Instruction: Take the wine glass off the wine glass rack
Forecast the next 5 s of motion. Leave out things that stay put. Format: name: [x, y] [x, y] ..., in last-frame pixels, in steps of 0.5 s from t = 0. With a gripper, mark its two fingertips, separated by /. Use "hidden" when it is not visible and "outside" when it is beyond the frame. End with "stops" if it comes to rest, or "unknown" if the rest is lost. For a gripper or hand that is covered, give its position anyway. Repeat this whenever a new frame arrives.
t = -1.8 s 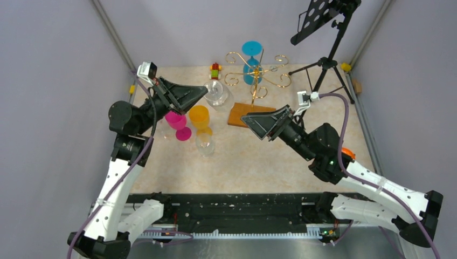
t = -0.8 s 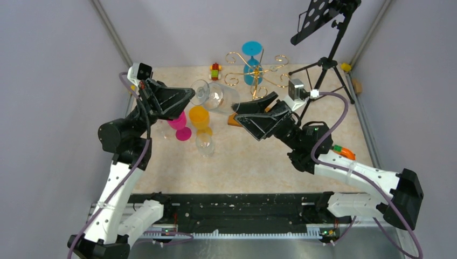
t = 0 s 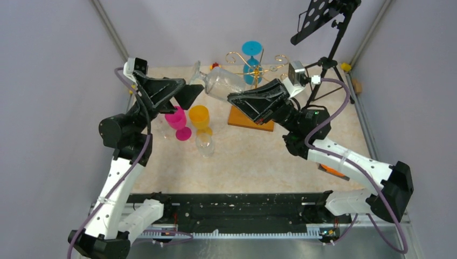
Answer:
clear wine glass: [223, 84] [222, 51] [189, 87] [172, 133] [177, 142] [182, 149] stops
robot's left gripper: [202, 84]/[185, 80] [181, 86]/[192, 80] [120, 95]/[141, 84] [96, 104]/[116, 89] [98, 102]/[118, 88] [101, 101]/[121, 87] [101, 101]/[121, 87] [103, 100]/[123, 87] [124, 87]/[143, 77] [169, 62]/[184, 55] [215, 39]/[223, 31]
robot's right gripper: [230, 96]/[230, 96] [222, 62]/[222, 62] [186, 93]/[187, 93] [182, 140]/[182, 140] [182, 151]/[182, 151] [185, 155]/[185, 155] [180, 157]/[183, 152] [168, 153]/[174, 145] [176, 127]/[179, 125] [219, 106]/[228, 102] [265, 88]/[278, 85]

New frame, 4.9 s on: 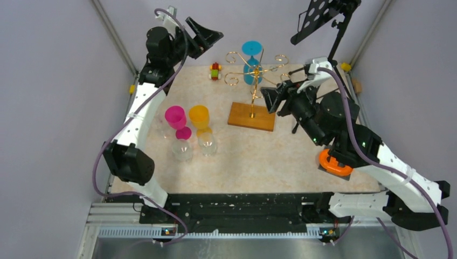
blue wine glass: [252, 64] [252, 64] [252, 64] [263, 54] [249, 65] [254, 61] [253, 63] [250, 63] [249, 63] [249, 60] [250, 56]
robot's left gripper: [212, 42]/[221, 34] [237, 31]/[243, 25] [247, 50]/[254, 45] [245, 54]/[251, 48] [243, 55]/[250, 48] [244, 56]/[250, 48] [248, 53]/[251, 48] [248, 52]/[250, 46] [246, 48]/[247, 44] stops
robot's right gripper: [263, 87]/[276, 84] [270, 95]/[283, 92] [276, 98]/[289, 96] [277, 100]/[289, 98] [276, 100]/[289, 99] [278, 100]/[291, 99] [278, 101]/[290, 100] [277, 102]/[289, 100] [282, 101]/[293, 100] stops

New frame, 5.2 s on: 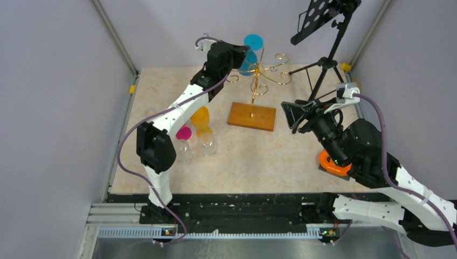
blue wine glass: [250, 56] [252, 57] [251, 55] [252, 51] [258, 52] [258, 57] [253, 58] [246, 57] [234, 52] [218, 51] [202, 55]
robot's left gripper: [247, 47]/[247, 47] [251, 47]/[251, 47] [251, 44]/[251, 44] [255, 39]/[255, 39] [257, 43]/[257, 43] [258, 50]/[258, 50] [252, 48]/[252, 48] [244, 48]/[244, 48] [230, 41]/[230, 41] [213, 37]/[213, 37] [193, 45]/[193, 45]
robot's right gripper: [283, 102]/[294, 100] [282, 102]/[293, 100] [282, 102]/[293, 100] [282, 102]/[293, 101] [282, 102]/[293, 100] [282, 102]/[292, 101] [281, 102]/[292, 101] [280, 102]/[291, 101] [277, 103]/[291, 101] [266, 106]/[282, 102] [246, 110]/[260, 101]

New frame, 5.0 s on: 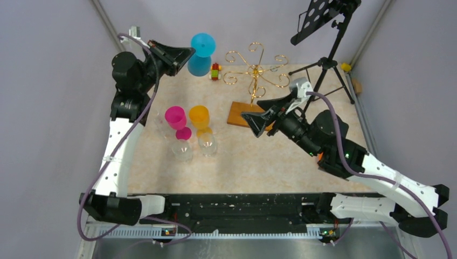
blue wine glass: [201, 55] [198, 86] [205, 107] [209, 115] [211, 116] [221, 109] [233, 97] [224, 97] [218, 96] [210, 84] [160, 80]
robot's left gripper: [193, 48]/[193, 48] [187, 85]/[187, 85] [196, 108]/[196, 108] [198, 111]/[198, 111] [198, 112]/[198, 112] [194, 109]/[196, 104] [198, 108]/[196, 101] [199, 105]/[191, 103] [195, 105]/[193, 104] [193, 96]/[193, 96] [162, 73]/[162, 73]
robot's right gripper: [242, 112]/[256, 102] [218, 129]/[225, 112] [213, 124]/[219, 110] [207, 126]/[212, 114] [207, 114]/[208, 113] [217, 102]/[217, 102] [249, 81]/[249, 81] [236, 80]/[236, 80] [235, 80]/[235, 80] [228, 92]/[233, 81] [239, 102]/[244, 91]

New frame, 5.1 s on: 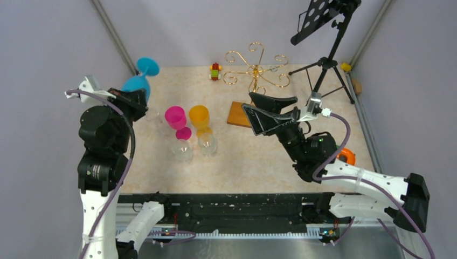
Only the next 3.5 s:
blue wine glass: [141, 81] hidden [151, 143] [157, 146] stops
robot's left gripper: [144, 88]/[144, 88] [134, 125]/[134, 125] [156, 138]/[156, 138] [167, 142]/[167, 142] [161, 141]/[172, 139] [145, 120]/[168, 114] [113, 127]/[139, 116] [101, 139]/[127, 127]
robot's right gripper: [245, 103]/[251, 93] [257, 105]/[264, 97] [265, 105]/[272, 98] [264, 105]/[272, 99] [265, 105]/[273, 100] [274, 107]/[287, 102] [324, 106]/[345, 107] [340, 109]/[363, 112]

